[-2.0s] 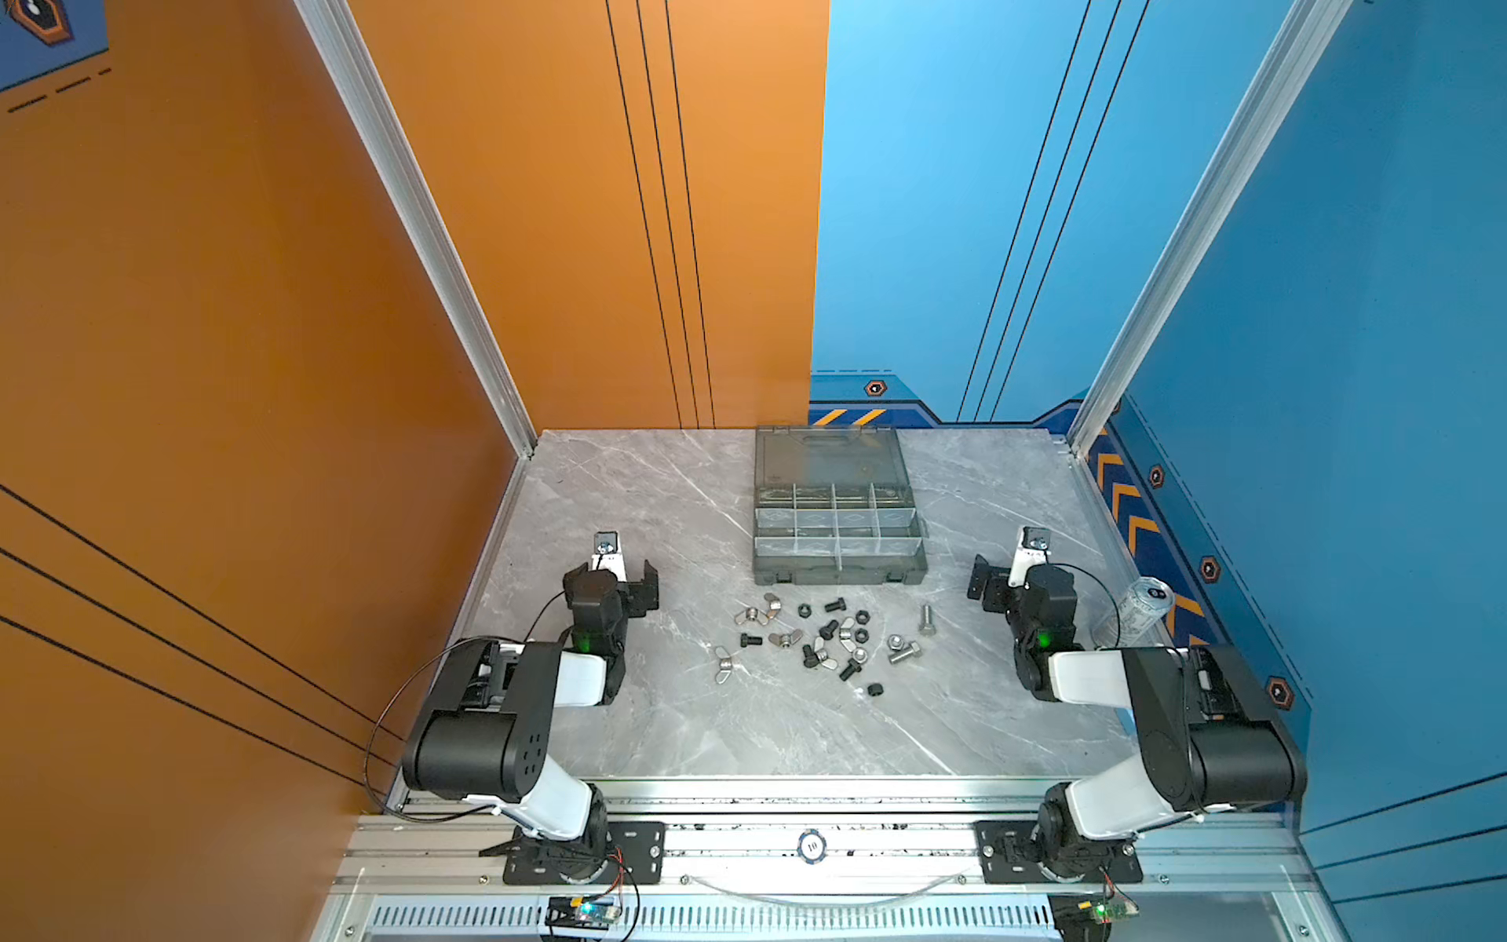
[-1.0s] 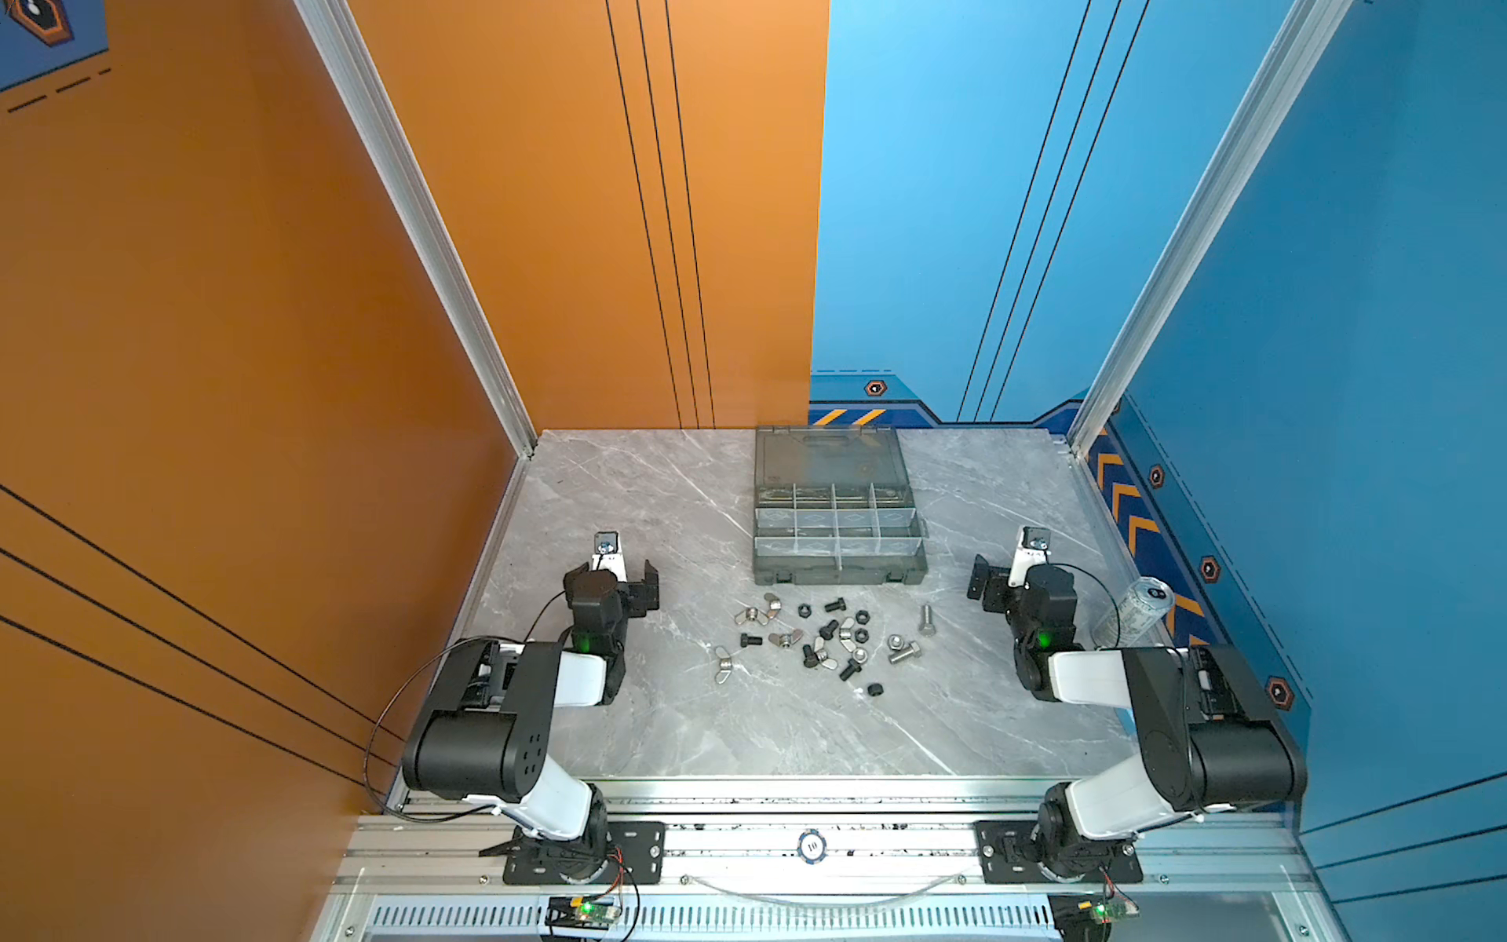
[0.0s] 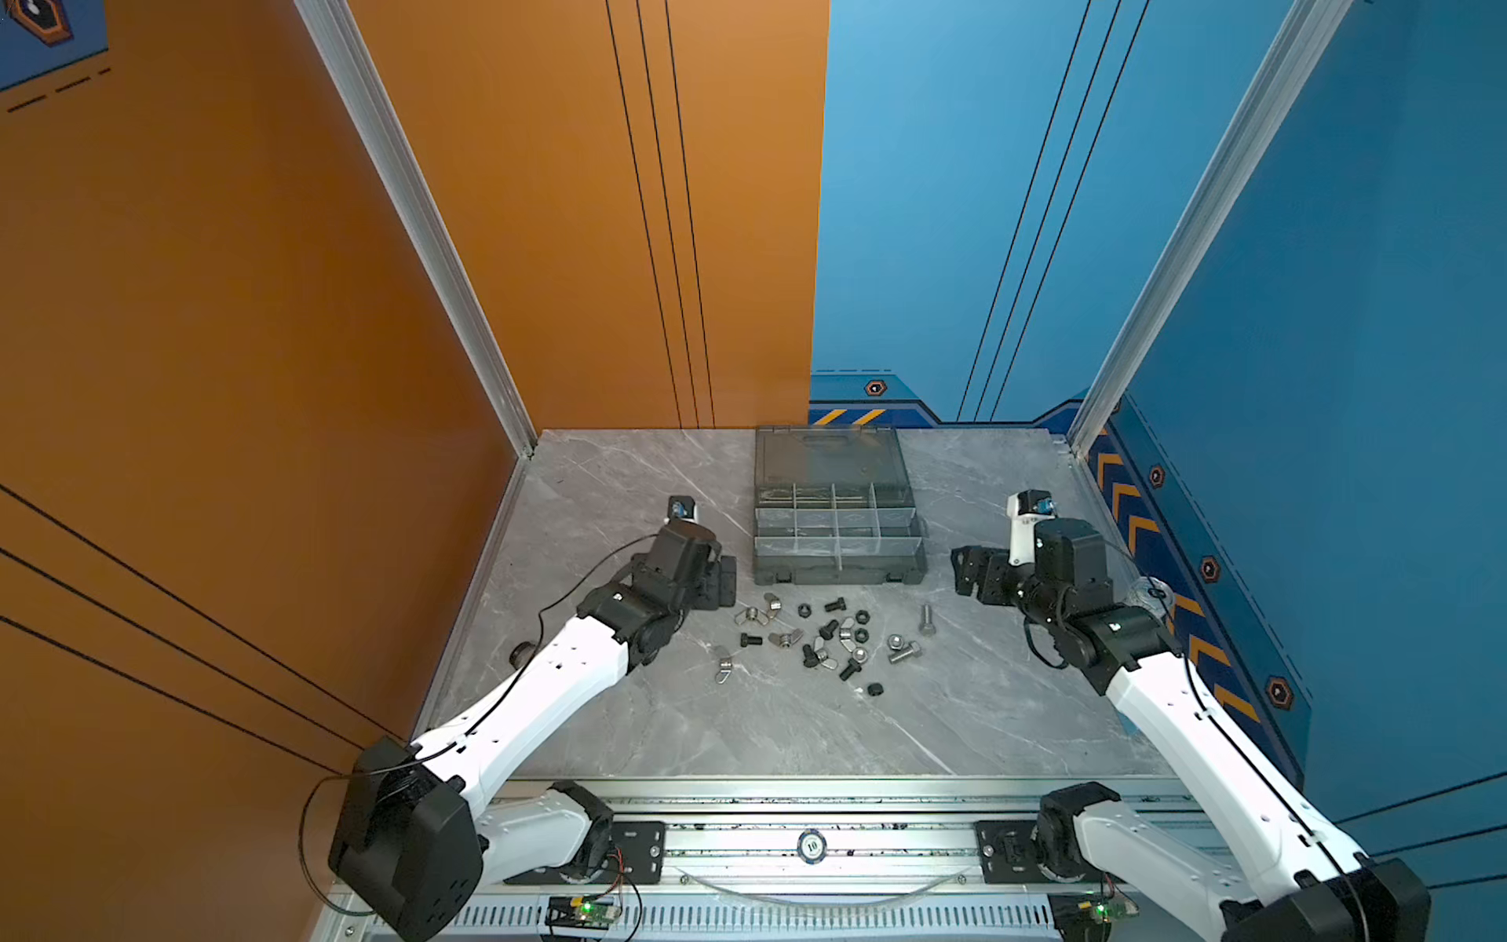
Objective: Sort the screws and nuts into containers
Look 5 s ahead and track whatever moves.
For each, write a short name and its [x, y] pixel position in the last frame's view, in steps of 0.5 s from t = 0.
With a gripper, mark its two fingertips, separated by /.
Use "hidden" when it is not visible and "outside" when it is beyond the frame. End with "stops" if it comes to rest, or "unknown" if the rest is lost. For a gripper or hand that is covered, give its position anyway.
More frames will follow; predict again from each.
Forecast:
robot's left gripper: [664, 565]/[726, 567] [684, 656]/[745, 653] [693, 664]/[738, 660] [704, 662]/[738, 658] [713, 664]/[738, 661] [724, 660]/[738, 658] [727, 660]/[739, 659] [732, 588]/[745, 586] [763, 486]/[774, 483] [786, 504]/[796, 503] [779, 523]/[792, 522]
robot's right gripper: [953, 555]/[1009, 560] [894, 602]/[948, 601] [881, 615]/[935, 610] [880, 616]/[934, 611] [881, 615]/[936, 611] [882, 614]/[936, 611] [884, 612]/[937, 609] [889, 608]/[943, 606] [897, 606]/[952, 607] [912, 605]/[968, 608] [913, 605]/[968, 609]

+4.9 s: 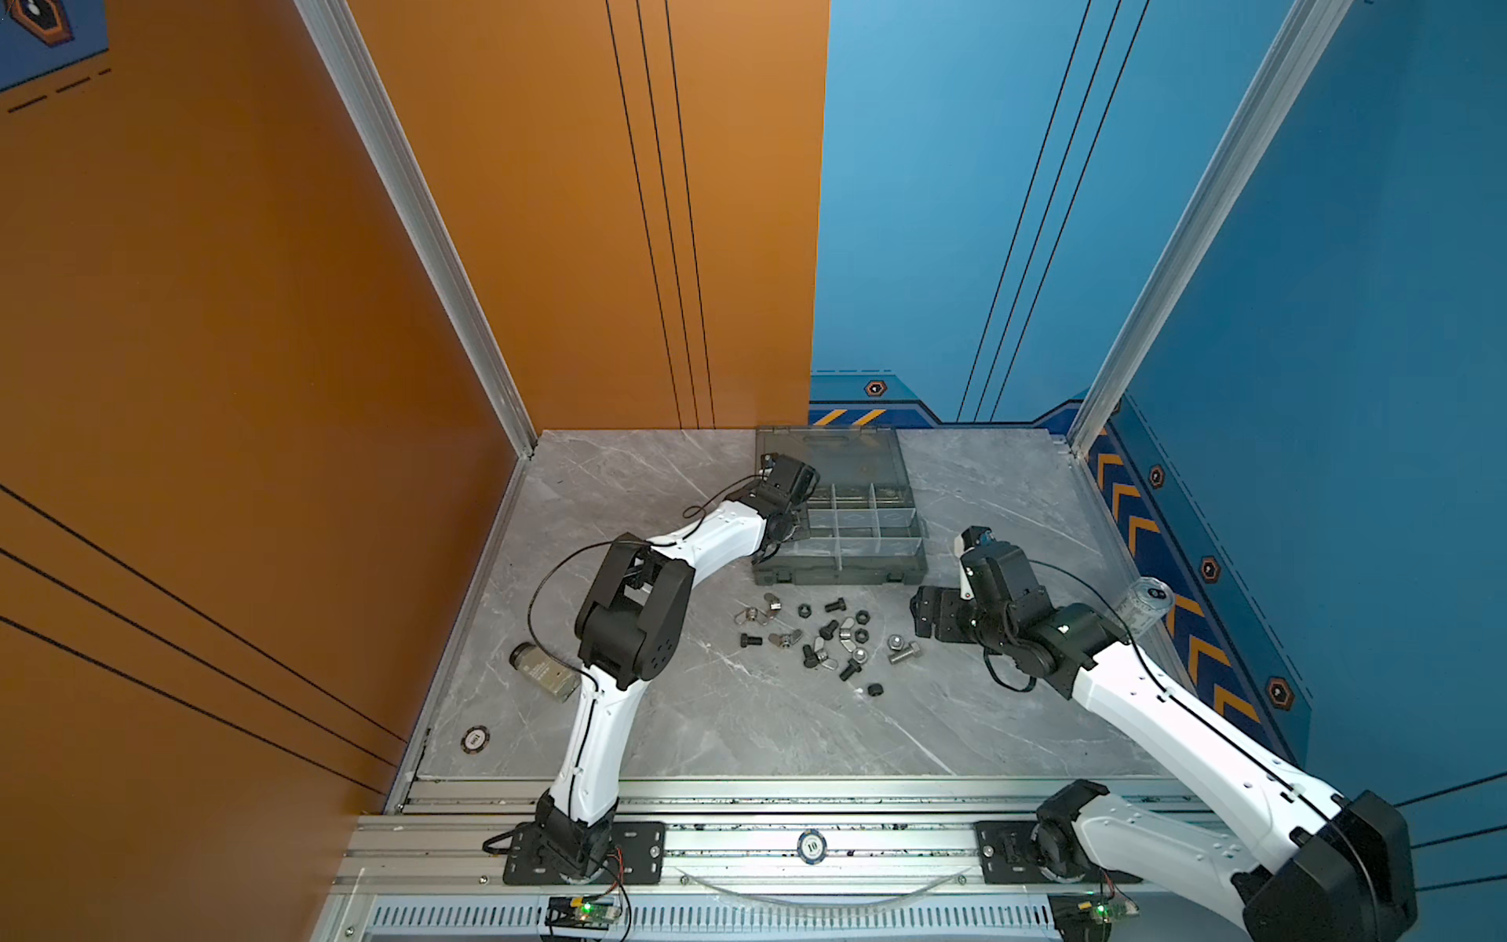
robot's left gripper: [781, 523]/[791, 521] [771, 502]/[804, 497] [746, 550]/[792, 554] [723, 608]/[769, 618] [723, 610]/[767, 620] [718, 605]/[761, 616] [706, 604]/[749, 609] [683, 617]/[728, 616] [692, 618]/[735, 609] stops
robot's right gripper: [912, 605]/[968, 609] [916, 604]/[972, 609] [913, 612]/[969, 617] [903, 618]/[957, 623] [900, 619]/[954, 624] [896, 621]/[949, 626] stops

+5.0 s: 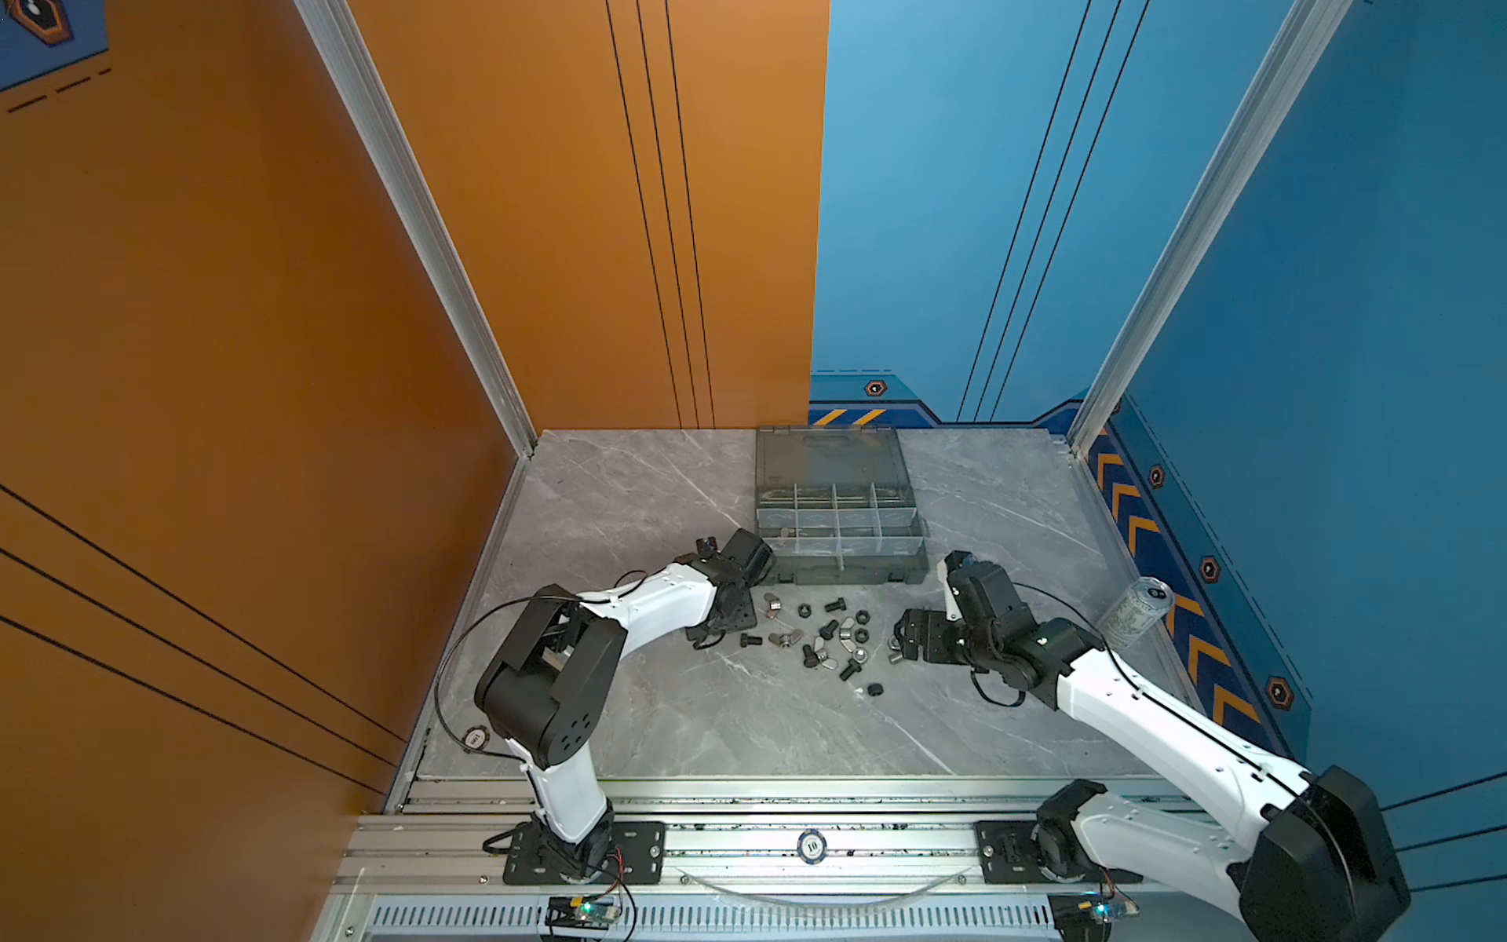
robot's left gripper: [703, 622]/[739, 615] [699, 631]/[729, 625] [705, 614]/[740, 609] [703, 619]/[737, 615] [704, 617]/[733, 616] [710, 614]/[733, 613] [717, 612]/[731, 612] [720, 611]/[730, 610] [744, 559]/[754, 558] [767, 512]/[776, 511] [769, 518]/[778, 517]

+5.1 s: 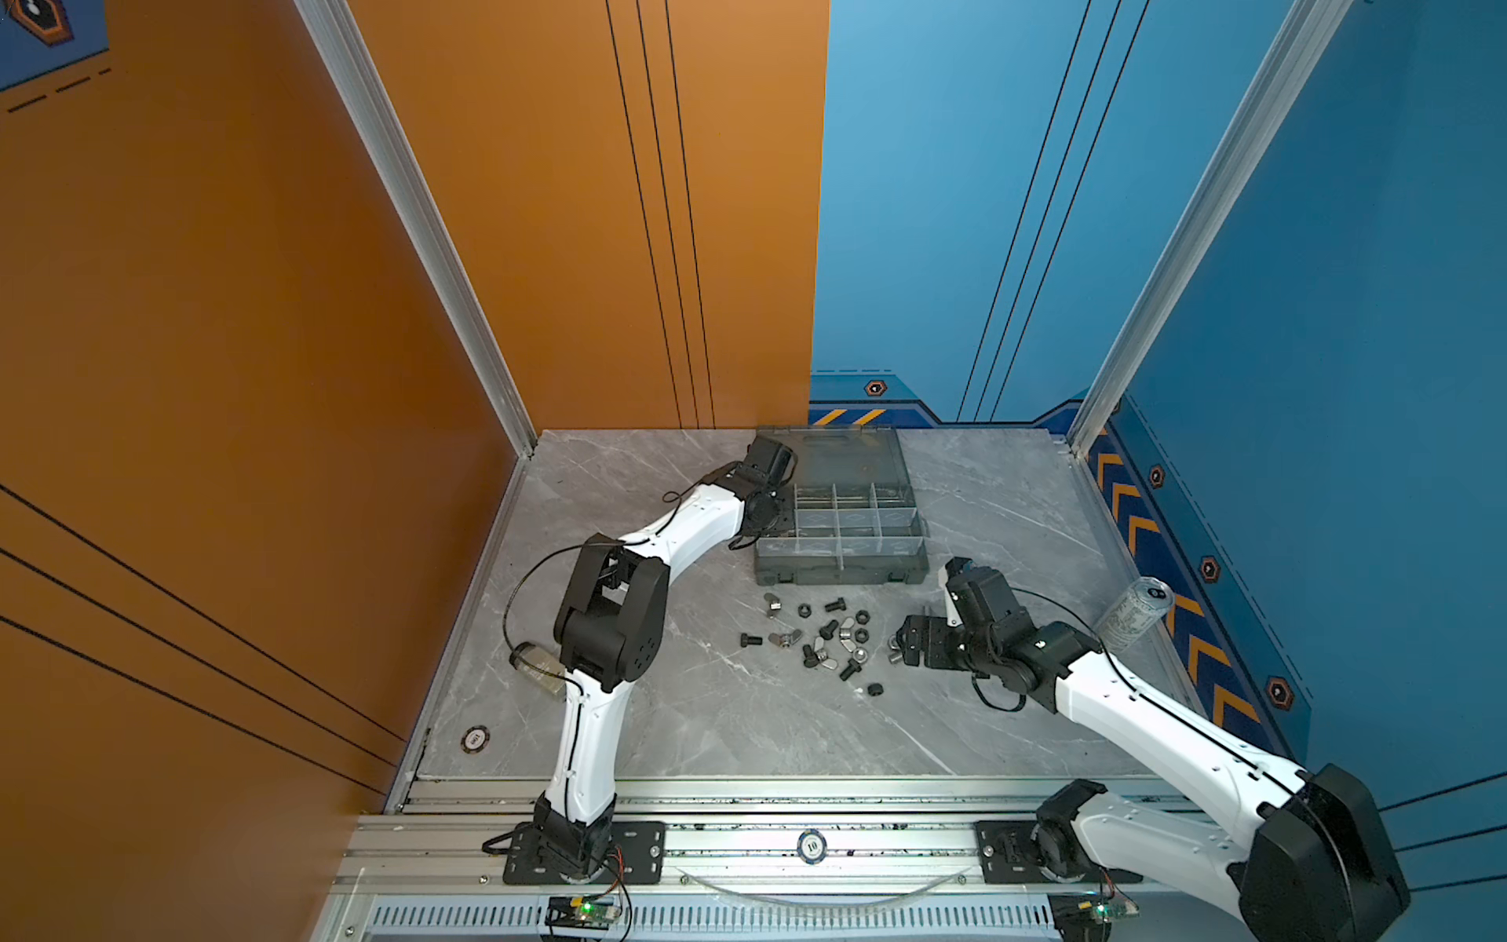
robot's left gripper: [766, 518]/[780, 517] [755, 523]/[784, 521] [769, 619]/[803, 621] [773, 658]/[802, 658] [779, 659]/[807, 657] [779, 643]/[807, 641] [772, 632]/[804, 630] [775, 626]/[808, 624] [774, 627]/[807, 627] [778, 621]/[812, 621] [785, 617]/[818, 618]

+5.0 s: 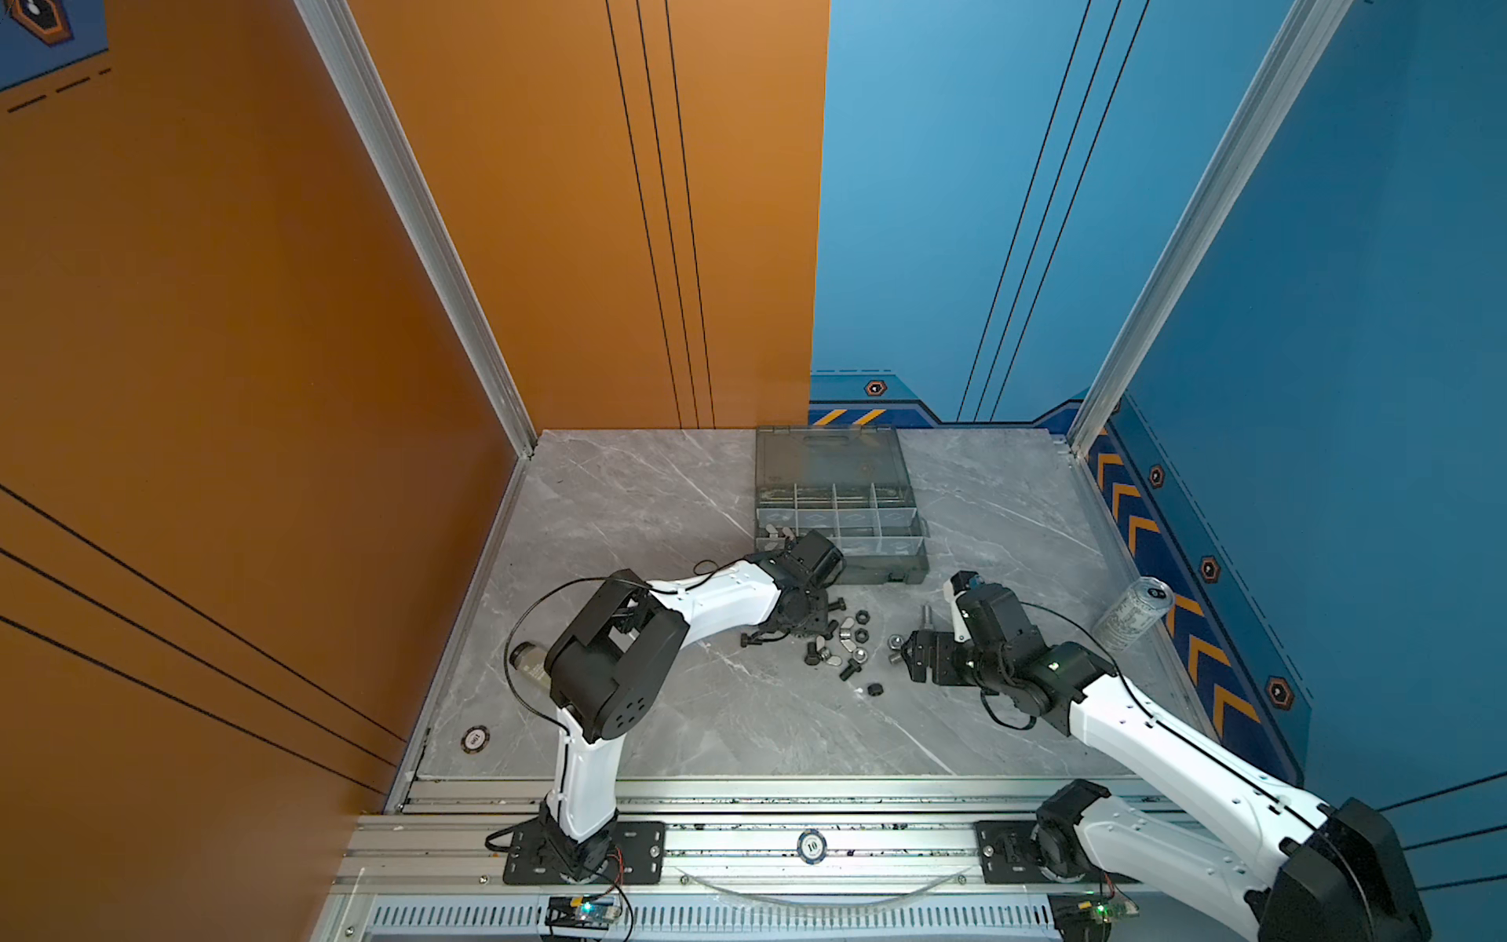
robot's left gripper: [785, 617]/[818, 618] [789, 612]/[823, 612] [780, 625]/[817, 624] [776, 630]/[815, 629] [776, 630]/[816, 626] [776, 630]/[808, 628] [776, 629]/[803, 628] [780, 628]/[797, 627] [785, 626]/[796, 626] [792, 603]/[804, 603] [779, 530]/[790, 529]

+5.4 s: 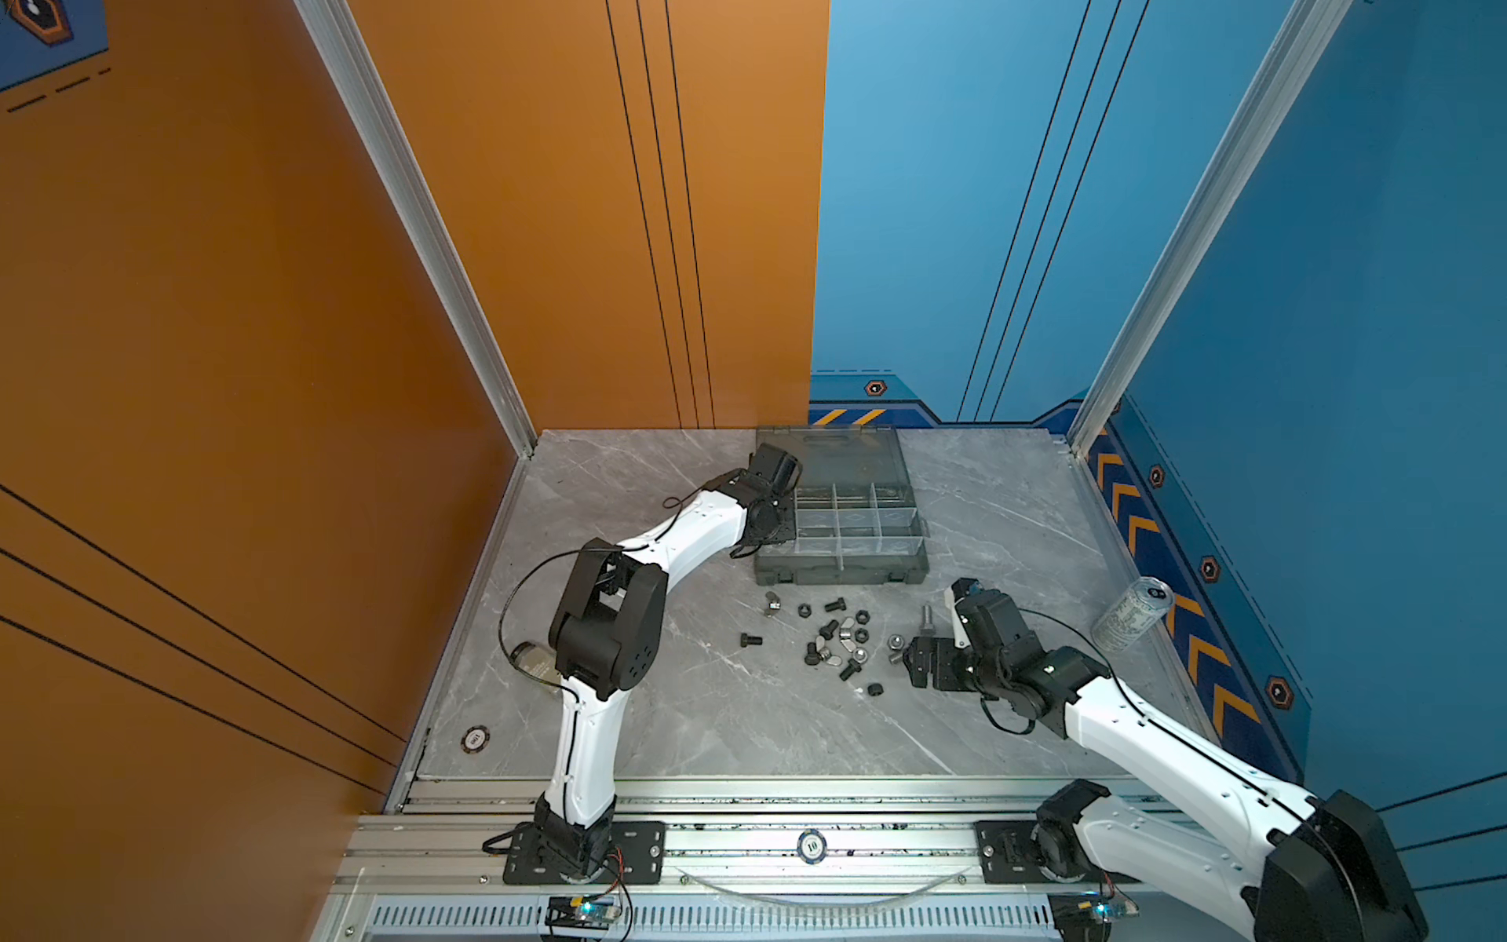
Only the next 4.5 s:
robot's left gripper: [769, 528]/[779, 527] [772, 521]/[781, 520] [767, 525]/[792, 522] [790, 562]/[823, 560] [803, 622]/[839, 622] [766, 601]/[801, 599] [757, 609]/[787, 607] [765, 603]/[784, 601] [772, 600]/[782, 599] [777, 549]/[787, 549]

